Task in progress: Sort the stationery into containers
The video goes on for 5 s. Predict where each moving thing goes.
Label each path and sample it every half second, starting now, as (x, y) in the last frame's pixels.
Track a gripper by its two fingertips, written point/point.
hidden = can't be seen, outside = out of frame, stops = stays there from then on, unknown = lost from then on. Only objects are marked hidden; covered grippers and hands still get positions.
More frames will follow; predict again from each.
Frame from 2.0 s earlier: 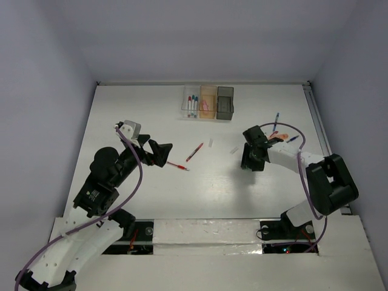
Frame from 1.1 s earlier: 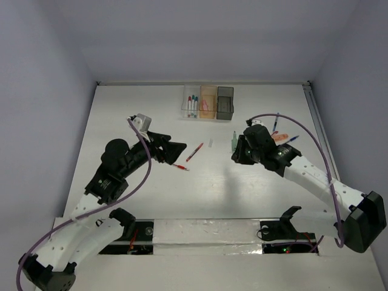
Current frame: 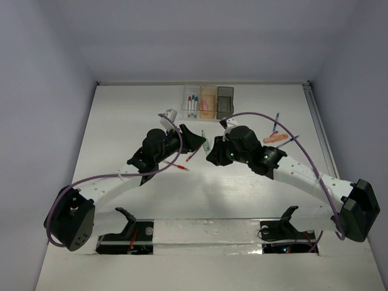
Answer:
green highlighter: (206, 142) (204, 146) (203, 148) (202, 143) (200, 138) (198, 134) (197, 132) (197, 134) (197, 136) (200, 138) (200, 136)
robot's left gripper: (199, 138)/(205, 138) (201, 137)/(204, 137) (203, 139)/(204, 139) (195, 135)/(205, 138) (175, 138)/(190, 142) (182, 143)/(194, 147) (187, 140)/(197, 143) (192, 138)/(197, 140) (196, 140)/(198, 141) (200, 144)/(202, 145) (199, 144)/(201, 145)
robot's right gripper: (206, 158)/(210, 157) (204, 162)/(207, 161) (205, 165)/(208, 163) (208, 159)/(212, 158) (208, 150)/(211, 148) (205, 145)/(208, 144) (205, 146)/(208, 145) (204, 150)/(207, 149) (205, 149)/(208, 148) (207, 122)/(210, 121) (201, 118)/(204, 117)

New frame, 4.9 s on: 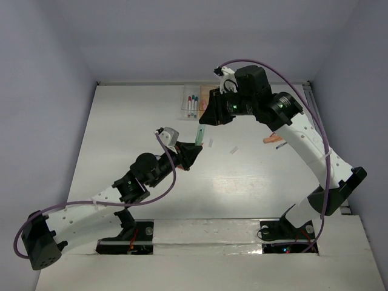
green highlighter: (200, 135) (199, 138) (200, 139) (201, 142) (200, 143) (199, 134) (199, 117) (201, 91) (206, 98) (210, 106) (213, 110)
robot's left gripper: (199, 144)/(201, 145) (198, 144)/(200, 145) (199, 143)/(201, 144) (200, 146)/(202, 147) (197, 149)/(199, 150) (198, 147)/(200, 148) (190, 113)/(192, 113) (203, 98)/(205, 98) (214, 96)/(216, 96) (209, 101)/(212, 101) (205, 98)/(218, 98)
robot's right gripper: (201, 118)/(204, 117) (199, 129)/(202, 128) (199, 132)/(202, 131) (201, 137)/(204, 136) (198, 142)/(200, 141) (197, 139)/(200, 138) (208, 151)/(214, 149) (228, 148)/(235, 147) (234, 154)/(243, 153) (238, 154)/(248, 153) (244, 151)/(254, 151)

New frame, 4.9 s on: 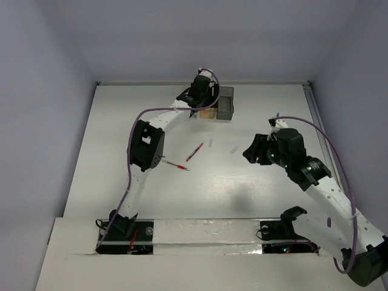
orange highlighter: hidden hidden (276, 138) (276, 138) (276, 138) (275, 138) (275, 136) (275, 135) (256, 153) (235, 177) (227, 186)
robot's left gripper: (204, 100)/(217, 101) (210, 100)/(225, 106) (203, 140)/(216, 148) (204, 148)/(217, 159) (202, 147)/(217, 159) (202, 147)/(217, 159) (201, 146)/(217, 158) (203, 148)/(218, 160) (202, 153)/(217, 162) (193, 154)/(209, 161) (189, 161)/(205, 167)
robot's right gripper: (243, 153)/(253, 153) (257, 144)/(266, 146) (267, 137)/(275, 141) (270, 130)/(279, 135) (270, 137)/(276, 140) (269, 137)/(275, 141) (269, 139)/(274, 141) (272, 136)/(276, 138) (232, 172)/(236, 173) (219, 185)/(231, 187) (223, 178)/(233, 179)

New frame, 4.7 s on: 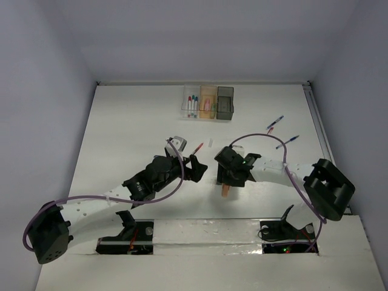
orange highlighter: (226, 186) (227, 186) (229, 185) (224, 167) (220, 154) (220, 153) (221, 153) (221, 151) (219, 149) (215, 151) (212, 152)
robot's left gripper: (190, 158)/(206, 165) (189, 165)/(204, 172) (190, 167)/(205, 174) (198, 167)/(210, 173) (207, 159)/(219, 165) (217, 158)/(222, 162) (221, 160)/(223, 161) (222, 158)/(223, 159) (220, 155)/(222, 155) (214, 157)/(215, 157) (210, 159)/(212, 159)
robot's right gripper: (220, 182)/(233, 184) (225, 176)/(231, 176) (229, 171)/(233, 171) (224, 145)/(228, 146) (220, 136)/(225, 137) (220, 136)/(224, 137) (221, 135)/(225, 136) (220, 136)/(224, 137) (217, 141)/(221, 142) (213, 146)/(217, 147) (209, 150)/(213, 151)

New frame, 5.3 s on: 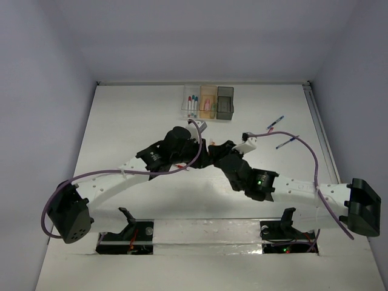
orange highlighter: (210, 151) (209, 149) (210, 138) (209, 124) (207, 110) (205, 103) (203, 107) stops
robot's left gripper: (210, 158)/(212, 158) (208, 156)/(210, 156) (209, 146)/(211, 146) (182, 112)/(192, 116) (151, 125)/(173, 131) (140, 134)/(164, 140) (141, 135)/(164, 140) (144, 135)/(167, 142) (146, 136)/(169, 144) stops
robot's right gripper: (208, 150)/(212, 151) (207, 149)/(210, 150) (208, 138)/(211, 140) (207, 124)/(211, 125) (205, 97)/(208, 97) (206, 90)/(210, 91) (205, 92)/(217, 93) (255, 117)/(255, 117) (282, 125)/(289, 129) (291, 134)/(296, 137) (292, 140)/(295, 141)

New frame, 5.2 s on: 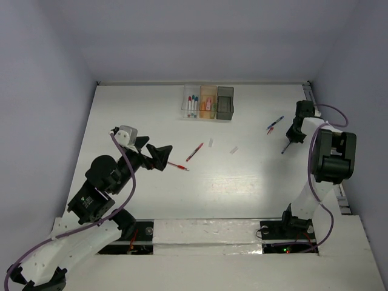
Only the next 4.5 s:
uncapped blue pen: (290, 143) (243, 137) (197, 131) (183, 131) (177, 130) (157, 118) (148, 111) (145, 108) stops
robot's left gripper: (150, 137)/(172, 145) (164, 140)/(184, 148) (179, 142)/(187, 144) (185, 142)/(188, 142) (182, 140)/(183, 140) (161, 126)/(163, 126) (151, 114)/(152, 115) (152, 117)/(153, 117) stops
robot's right gripper: (294, 141)/(294, 141) (246, 118)/(246, 118) (194, 125)/(194, 125) (178, 127)/(178, 127) (177, 126)/(178, 125) (179, 137)/(182, 133) (164, 151)/(170, 143) (153, 158)/(158, 148) (158, 155)/(160, 151) (160, 149)/(161, 147)

